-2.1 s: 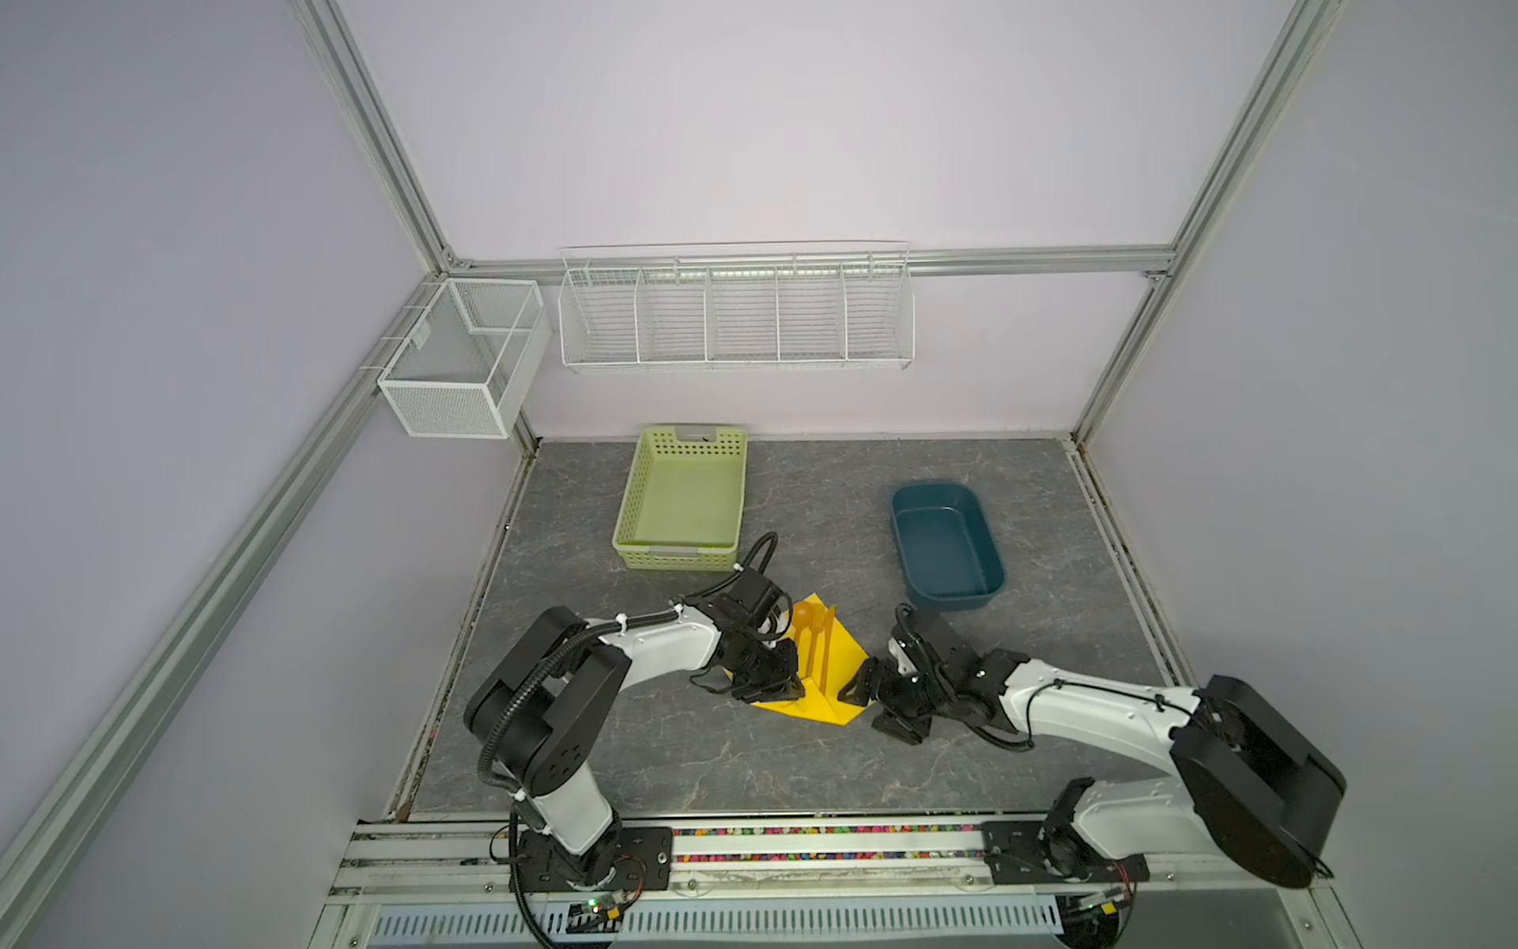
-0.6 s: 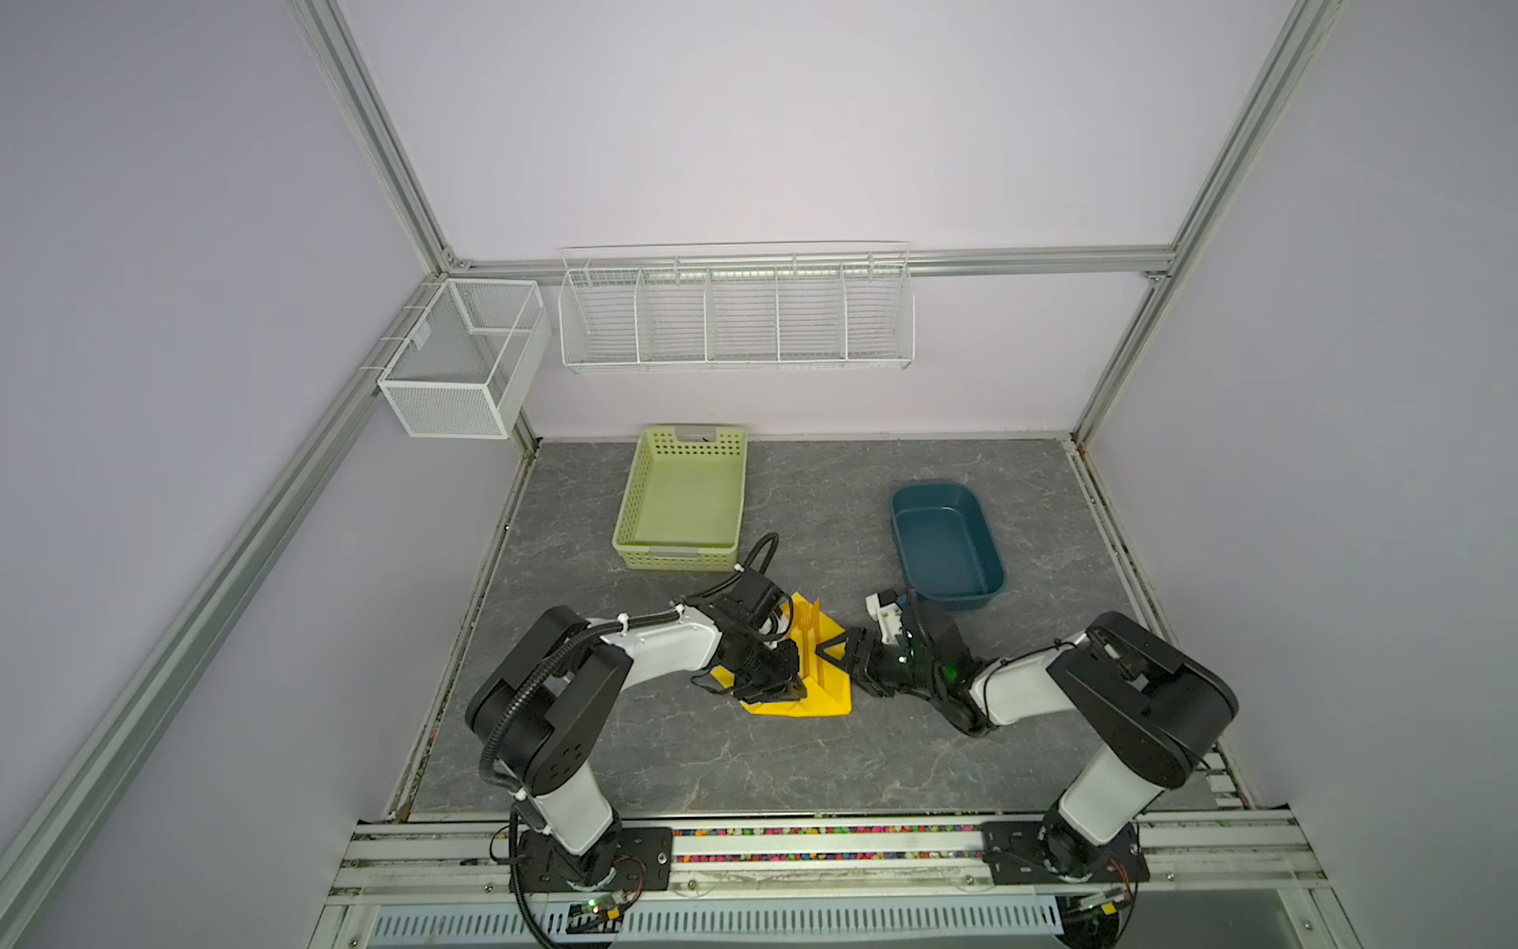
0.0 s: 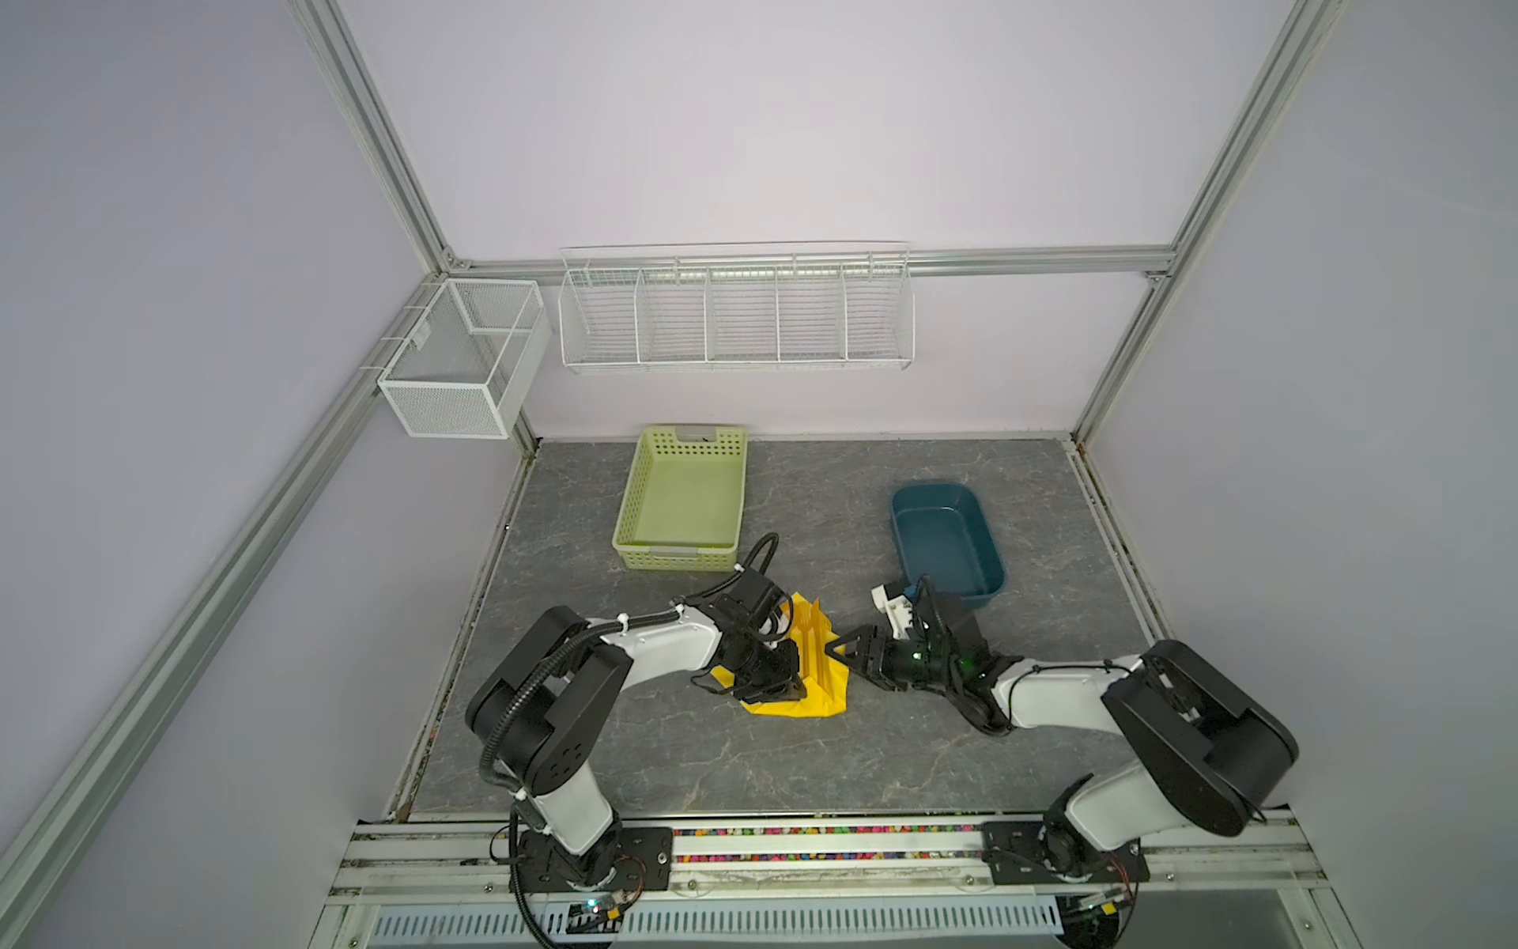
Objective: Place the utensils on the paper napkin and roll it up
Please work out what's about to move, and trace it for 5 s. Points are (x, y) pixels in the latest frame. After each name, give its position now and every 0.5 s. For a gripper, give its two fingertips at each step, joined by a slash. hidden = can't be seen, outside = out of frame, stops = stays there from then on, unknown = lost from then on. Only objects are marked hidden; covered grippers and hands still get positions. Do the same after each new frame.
right gripper: (825, 648)/(854, 674) (823, 664)/(856, 686) (837, 660)/(859, 674) (852, 672)/(861, 680) (844, 684)/(852, 691) (837, 694)/(847, 702) (842, 692)/(851, 700) (848, 679)/(858, 686) (852, 665)/(861, 672) (847, 652)/(857, 659) (834, 645)/(844, 652)

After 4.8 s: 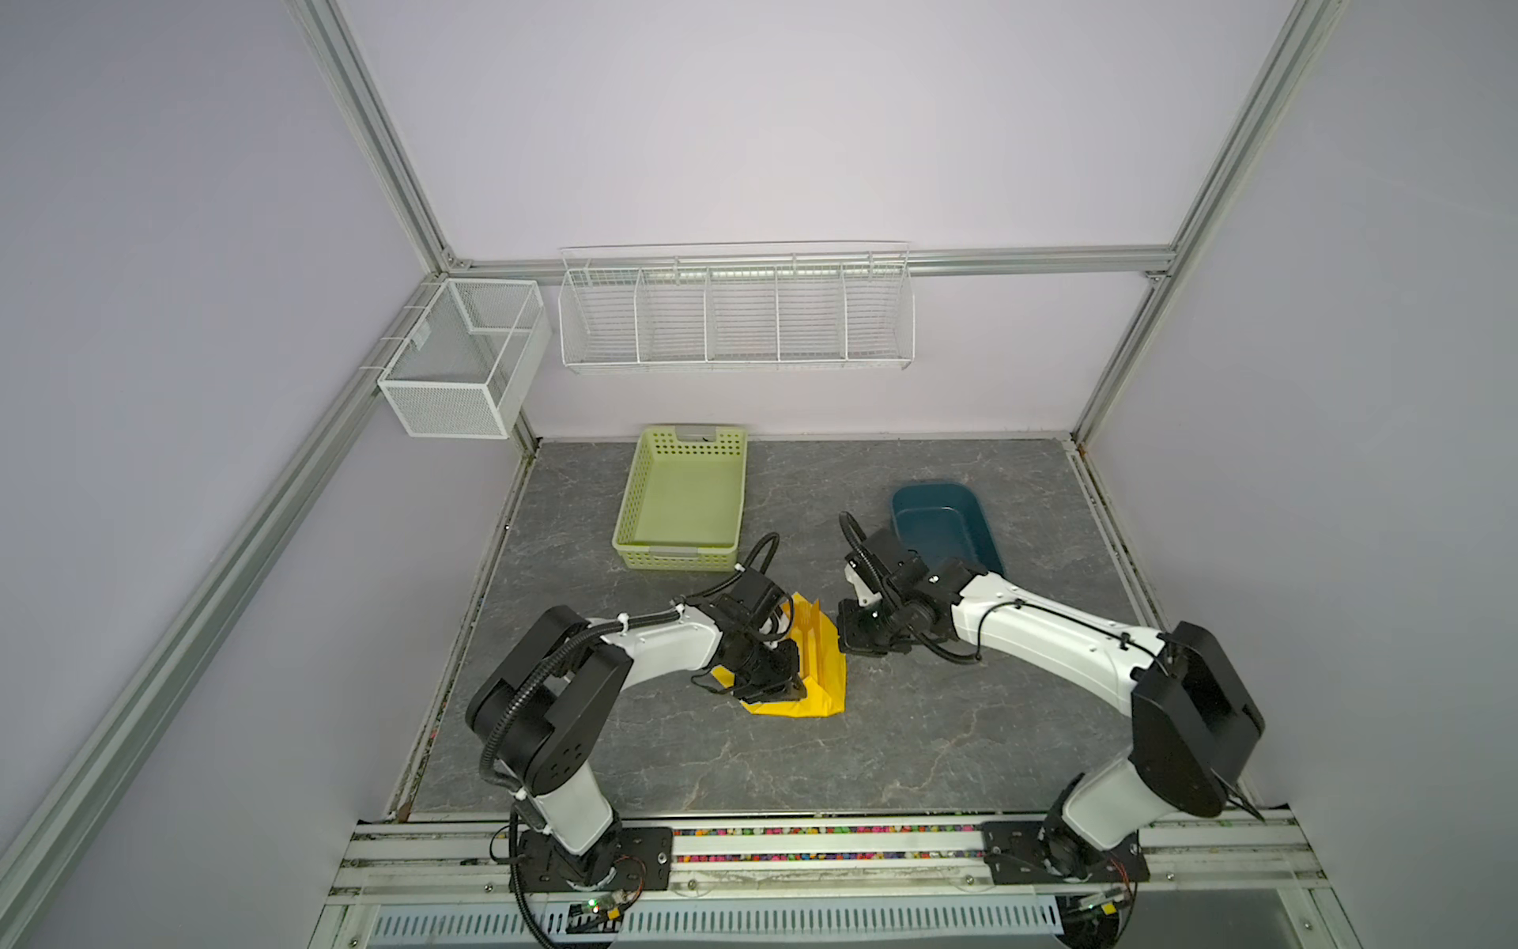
left gripper: (804, 693)/(795, 698) (804, 693)/(795, 698) (804, 693)/(795, 698) (794, 693)/(785, 698) (779, 696)/(769, 701) (779, 696)/(770, 700) (780, 695)/(771, 700) (778, 695)/(768, 700) (773, 695)/(764, 700) (750, 693)/(740, 698) (752, 698)/(742, 702)
right gripper: (840, 645)/(849, 652) (828, 645)/(837, 652) (807, 642)/(817, 649) (796, 644)/(806, 651) (791, 645)/(800, 652) (786, 643)/(795, 651) (783, 652)/(793, 660) (780, 655)/(790, 662) (778, 655)/(788, 662) (768, 655)/(780, 662) (764, 652)/(776, 660)

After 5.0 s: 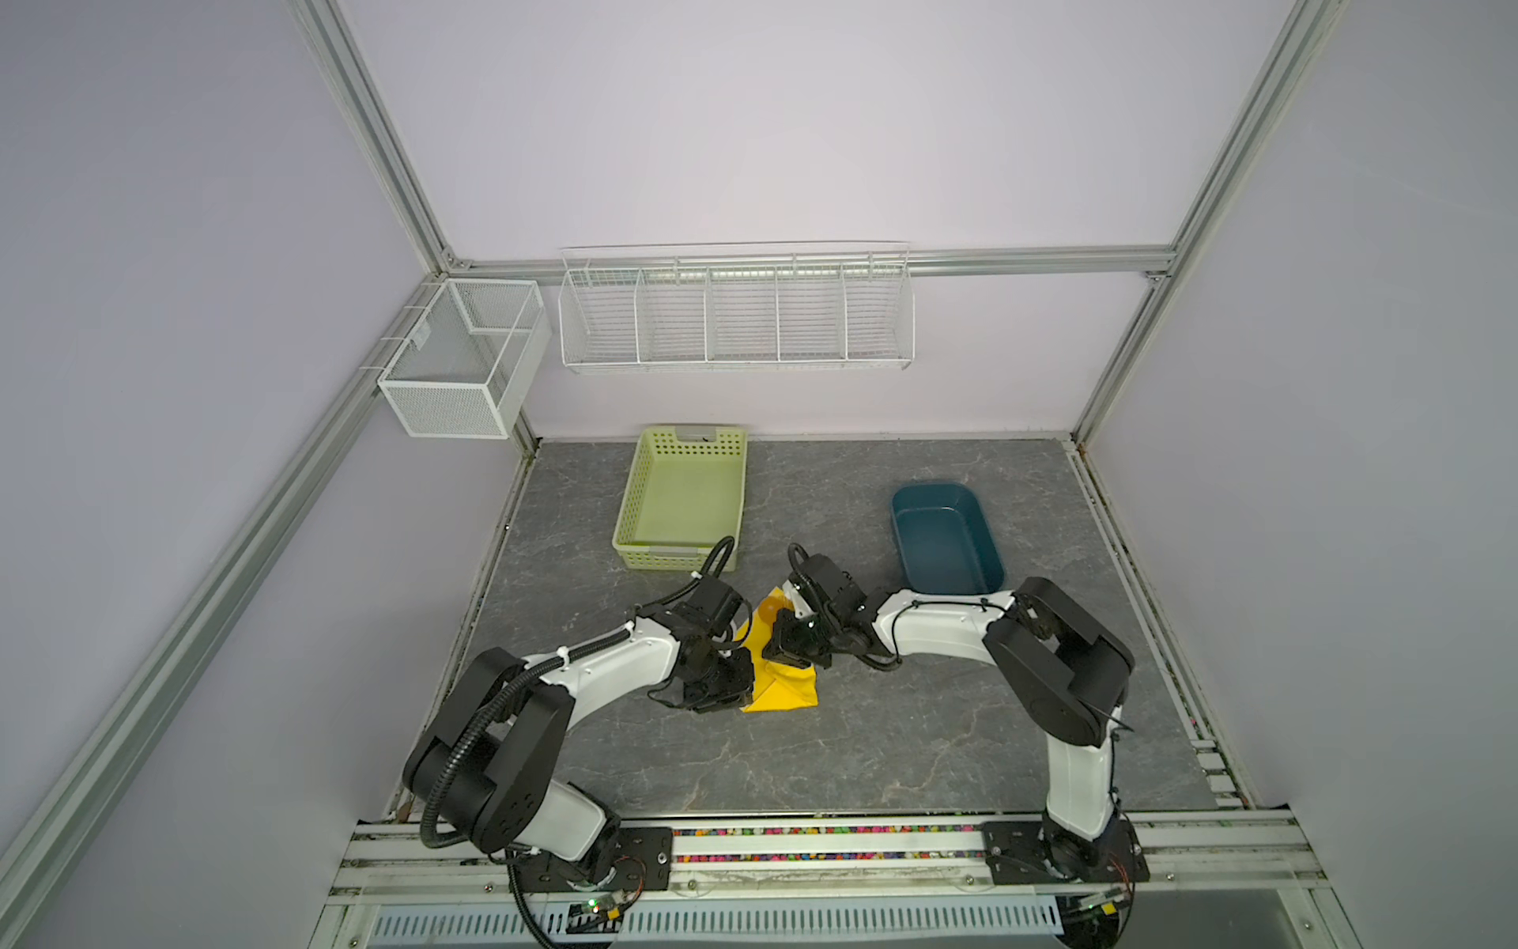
left gripper: (752, 698)/(742, 702) (752, 698)/(742, 702) (740, 683)/(731, 688) (745, 655)/(735, 660) stops

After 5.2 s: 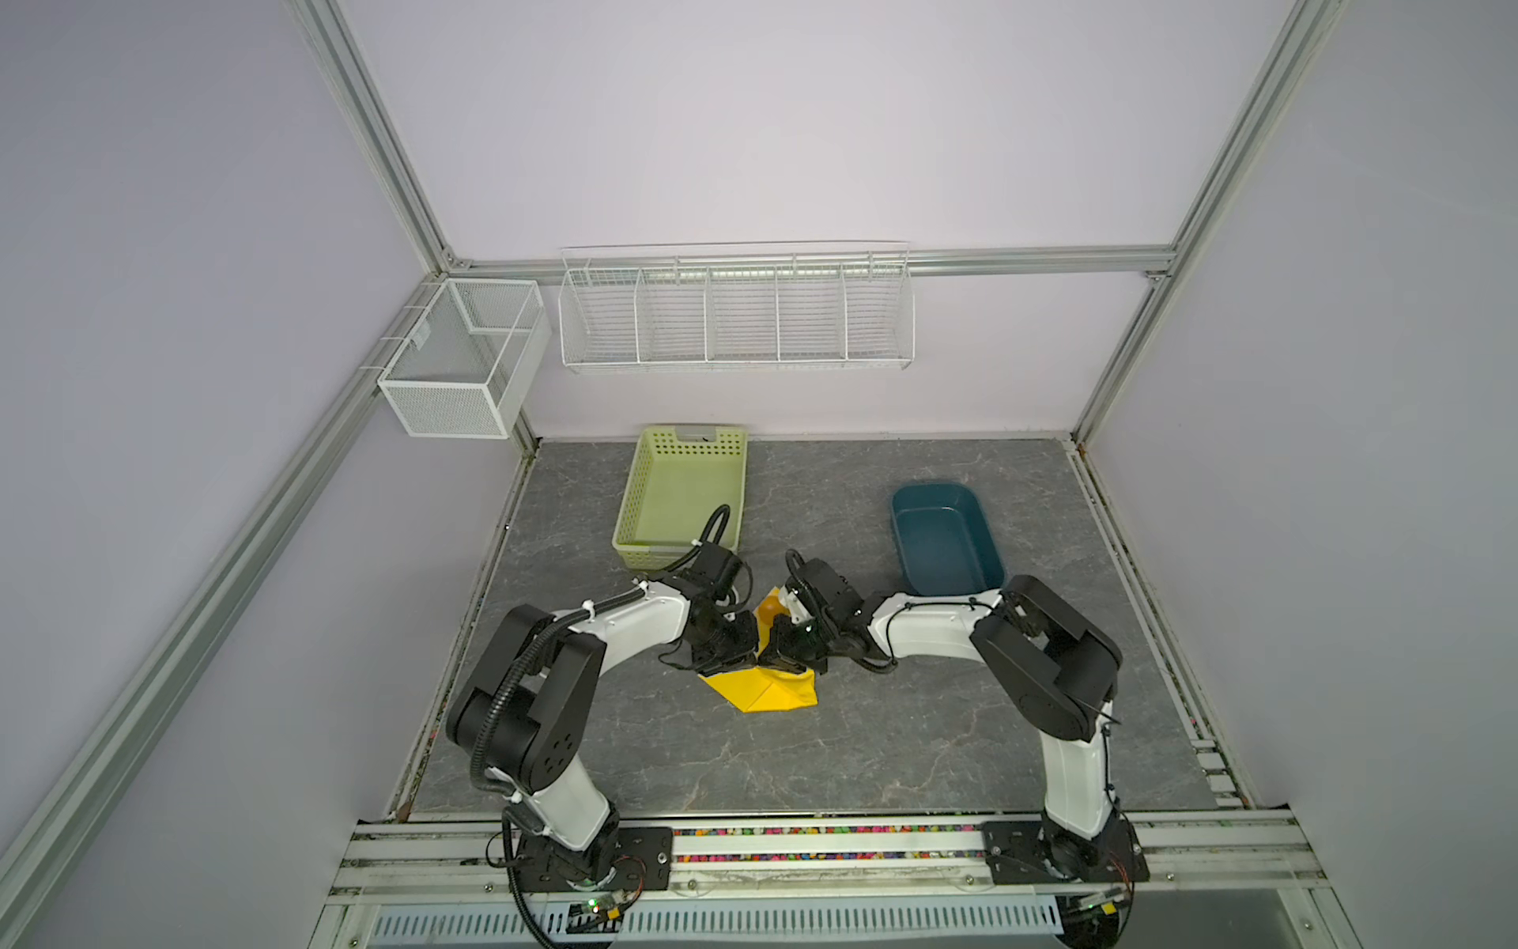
right gripper: (759, 660)/(771, 667) (761, 660)/(773, 667) (792, 669)/(804, 676) (804, 685)/(816, 692) (802, 693)/(813, 700) (799, 695)/(811, 702) (799, 695)/(811, 702) (802, 695)/(813, 702) (804, 705)/(816, 712) (794, 689)/(806, 696) (784, 670)/(796, 677)

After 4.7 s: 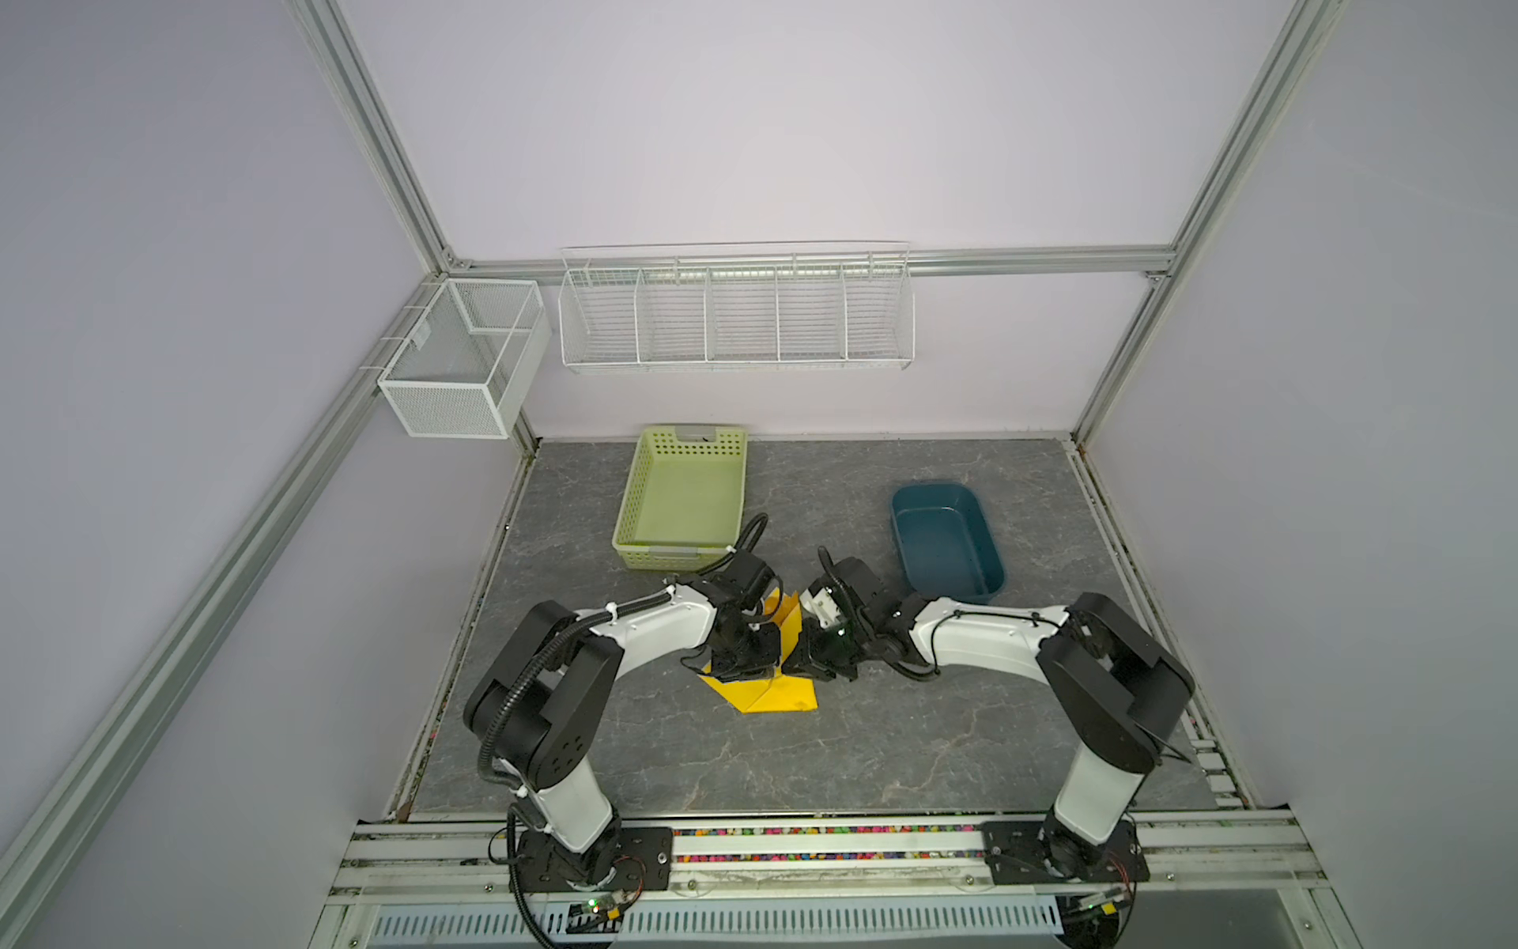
left gripper: (773, 674)/(764, 679) (768, 674)/(759, 679) (767, 674)/(757, 679) (766, 674)/(757, 679) (766, 674)/(757, 679) (766, 674)/(757, 679) (764, 675)/(754, 680) (770, 682)/(760, 686) (778, 694)/(769, 698) (768, 691)/(758, 696) (741, 678)/(728, 686)

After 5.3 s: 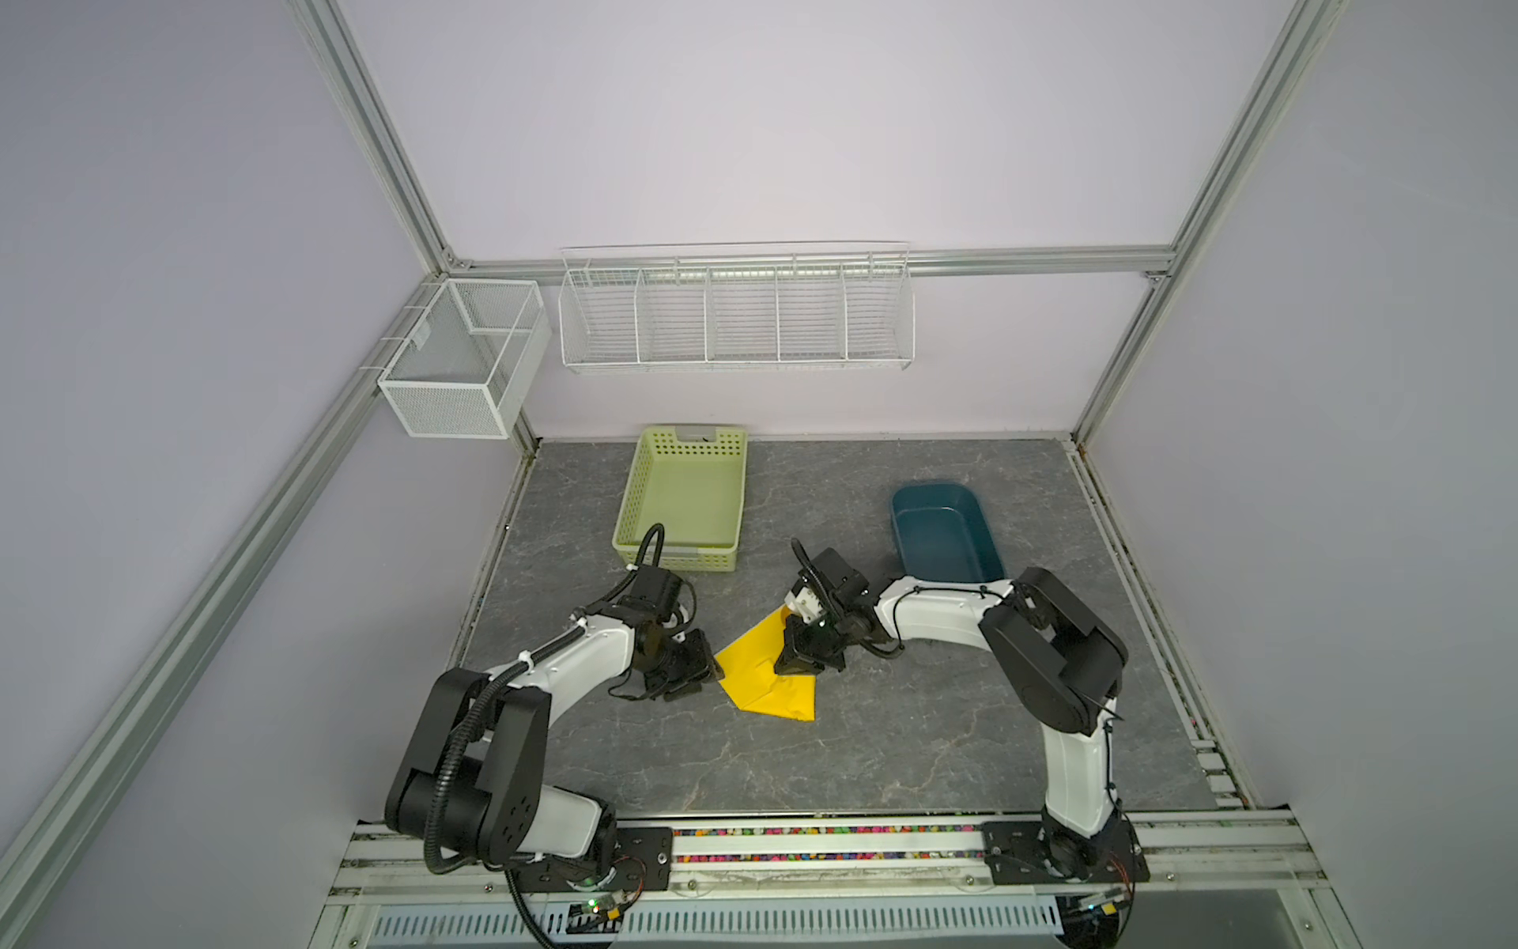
left gripper: (721, 671)/(702, 688) (737, 660)/(713, 678) (745, 653)/(720, 674) (761, 657)/(735, 676) (758, 666)/(731, 686) (744, 637)/(727, 650) (743, 651)/(734, 655) (752, 639)/(745, 644) (768, 633)/(761, 639) stops

